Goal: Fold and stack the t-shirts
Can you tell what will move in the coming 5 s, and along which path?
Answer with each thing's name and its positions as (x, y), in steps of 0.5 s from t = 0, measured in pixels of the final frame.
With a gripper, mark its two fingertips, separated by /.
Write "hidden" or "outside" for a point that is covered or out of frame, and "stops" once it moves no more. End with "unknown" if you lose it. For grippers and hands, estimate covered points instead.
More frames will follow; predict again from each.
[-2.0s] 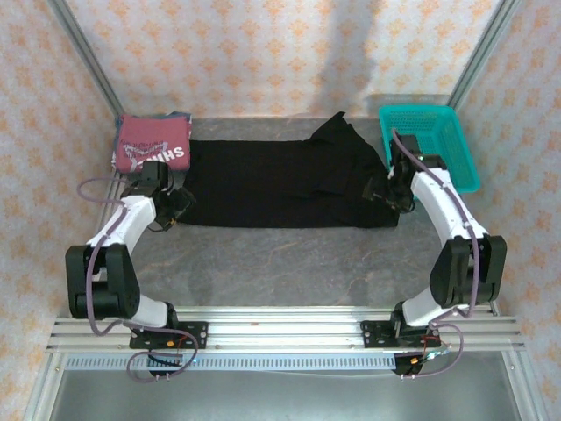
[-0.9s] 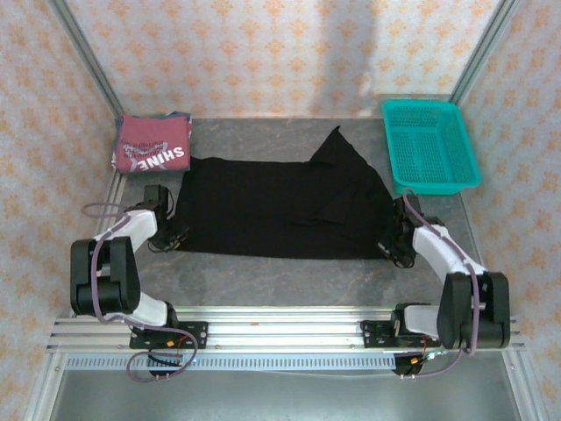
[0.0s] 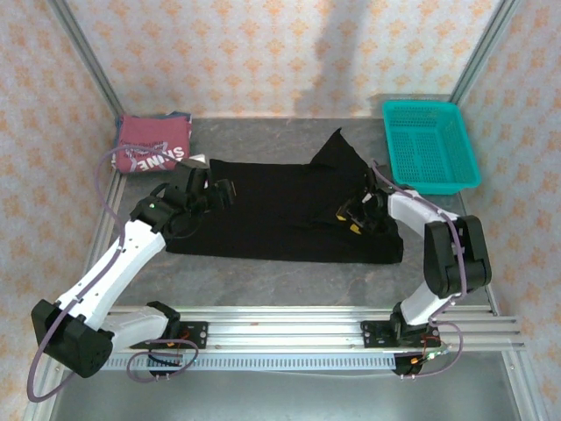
left gripper: (223, 207)/(231, 189) (215, 206)/(224, 190) (208, 206)/(218, 191) (198, 190)/(212, 181) (202, 163)/(218, 155) (200, 161)/(216, 154) (203, 165)/(219, 160) (206, 166)/(221, 161) (208, 169)/(218, 166) (209, 171)/(216, 170) (205, 173)/(211, 171)
right gripper: (338, 217)/(355, 232) (334, 205)/(348, 219) (329, 194)/(341, 206) (322, 169)/(336, 186) (340, 127)/(353, 142) (332, 140)/(347, 154) (338, 131)/(350, 145) (338, 125)/(349, 141) (337, 129)/(344, 139) (338, 134)/(342, 139) (347, 145)/(352, 149)

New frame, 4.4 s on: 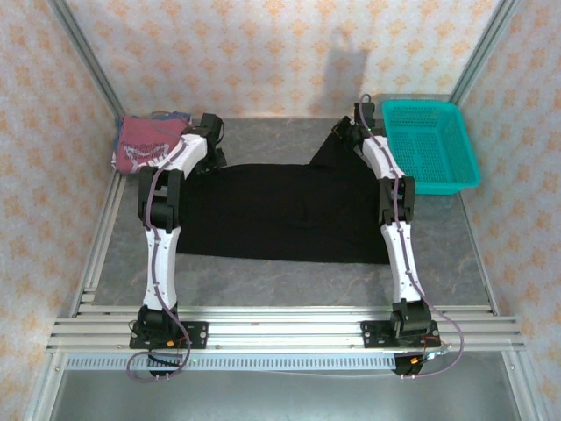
left gripper: (210, 171)/(216, 169) (206, 173)/(212, 171) (202, 175)/(208, 173) (198, 184)/(205, 182) (196, 204)/(204, 202) (219, 209)/(232, 204) (281, 215)/(298, 207) (316, 214)/(332, 206) (320, 209)/(329, 203) (316, 197)/(322, 194) (310, 204)/(318, 202)
right gripper: (336, 132)/(340, 137) (345, 143)/(350, 147) (355, 153)/(360, 158) (362, 169)/(367, 175) (364, 194)/(369, 201) (365, 208)/(372, 218) (365, 202)/(374, 214) (364, 195)/(373, 206) (362, 192)/(371, 204) (360, 191)/(369, 202) (361, 207)/(370, 216)

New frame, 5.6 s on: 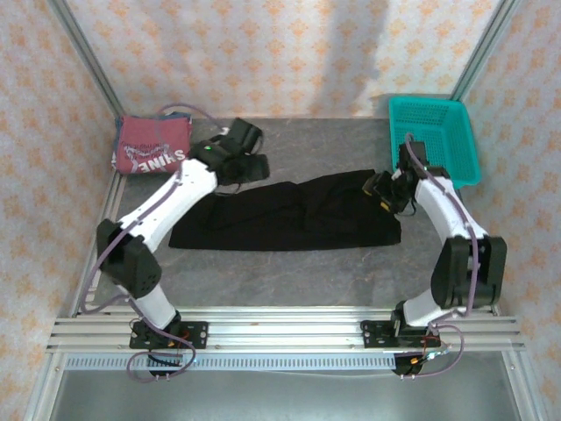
left gripper: (251, 182)/(266, 171) (216, 196)/(233, 188) (205, 202)/(219, 194) (200, 204)/(207, 200) (188, 203)/(199, 196) (203, 204)/(222, 196) (204, 212)/(224, 207) (196, 222)/(215, 216) (187, 241)/(205, 228) (183, 228)/(200, 214) (181, 225)/(196, 214)
right gripper: (365, 189)/(385, 209) (358, 179)/(375, 192) (353, 175)/(366, 183) (364, 171)/(370, 175) (369, 164)/(376, 168) (346, 172)/(365, 182) (338, 182)/(360, 193) (339, 186)/(361, 196) (341, 192)/(364, 204) (343, 194)/(367, 205) (345, 196)/(368, 207)

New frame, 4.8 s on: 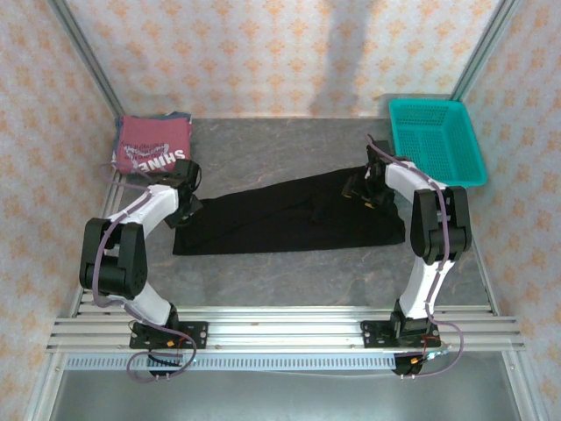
black t-shirt: (299, 218) (299, 218) (299, 218) (299, 217) (296, 216) (294, 215) (294, 215) (294, 215) (279, 214) (270, 202) (290, 212)
left gripper: (180, 225)/(196, 213) (182, 225)/(195, 216) (182, 225)/(192, 218) (179, 220)/(185, 216) (177, 204)/(183, 200) (177, 190)/(185, 184) (174, 182)/(191, 173) (202, 204)/(219, 198) (195, 229)/(210, 224) (217, 251)/(231, 244) (251, 270)/(273, 259)
right gripper: (345, 196)/(368, 207) (345, 196)/(368, 207) (345, 197)/(368, 208) (347, 200)/(371, 210) (349, 203)/(374, 213) (352, 203)/(376, 212) (351, 197)/(374, 207) (343, 207)/(362, 217) (330, 181)/(345, 191) (303, 128)/(313, 146) (301, 131)/(312, 153)

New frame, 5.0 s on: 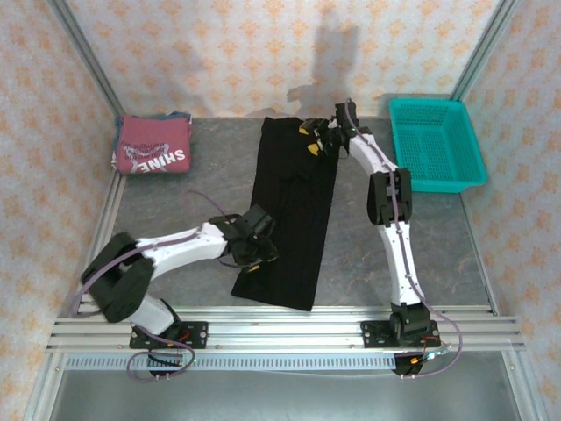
black t-shirt: (290, 212) (290, 212) (290, 212) (290, 212) (289, 209) (294, 197) (294, 188) (294, 180) stops
left gripper: (251, 270)/(273, 259) (240, 276)/(257, 264) (232, 280)/(246, 268) (233, 281)/(243, 273) (244, 271)/(248, 267) (257, 244)/(262, 239) (255, 221)/(263, 215) (253, 198)/(265, 192) (251, 194)/(266, 185) (251, 202)/(268, 191) (251, 210)/(269, 196)
right gripper: (301, 131)/(312, 153) (304, 222)/(322, 236) (303, 281)/(324, 291) (302, 290)/(317, 296) (307, 282)/(313, 285) (315, 255)/(320, 259) (321, 226)/(327, 233) (327, 198)/(335, 208) (328, 191)/(338, 203) (326, 199)/(338, 211) (324, 207)/(338, 220)

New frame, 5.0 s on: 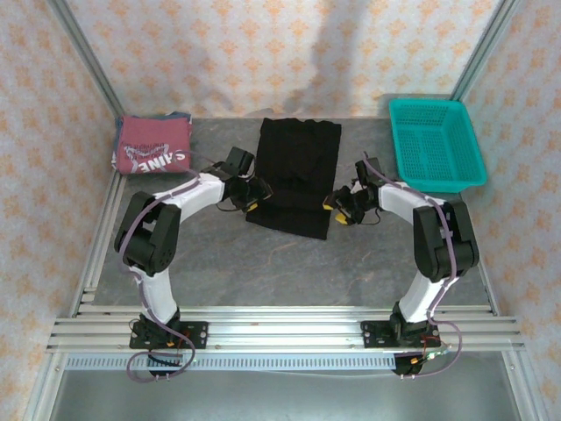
black t-shirt: (295, 177) (295, 177) (295, 177) (295, 174) (296, 168) (296, 168) (298, 169) (304, 175) (308, 190) (307, 202) (306, 192)
left gripper: (251, 210)/(269, 196) (260, 199)/(270, 190) (267, 187)/(272, 182) (261, 177)/(271, 165) (244, 184)/(262, 162) (240, 208)/(260, 191) (249, 220)/(265, 207) (255, 221)/(264, 213) (259, 231)/(263, 227) (257, 231)/(261, 226) (262, 192)/(265, 188)
right gripper: (324, 207)/(338, 220) (324, 203)/(335, 214) (325, 194)/(332, 203) (332, 172)/(335, 184) (335, 166)/(342, 186) (326, 197)/(341, 213) (323, 211)/(338, 224) (327, 217)/(336, 225) (331, 232)/(336, 237) (333, 231)/(337, 235) (334, 196)/(340, 201)

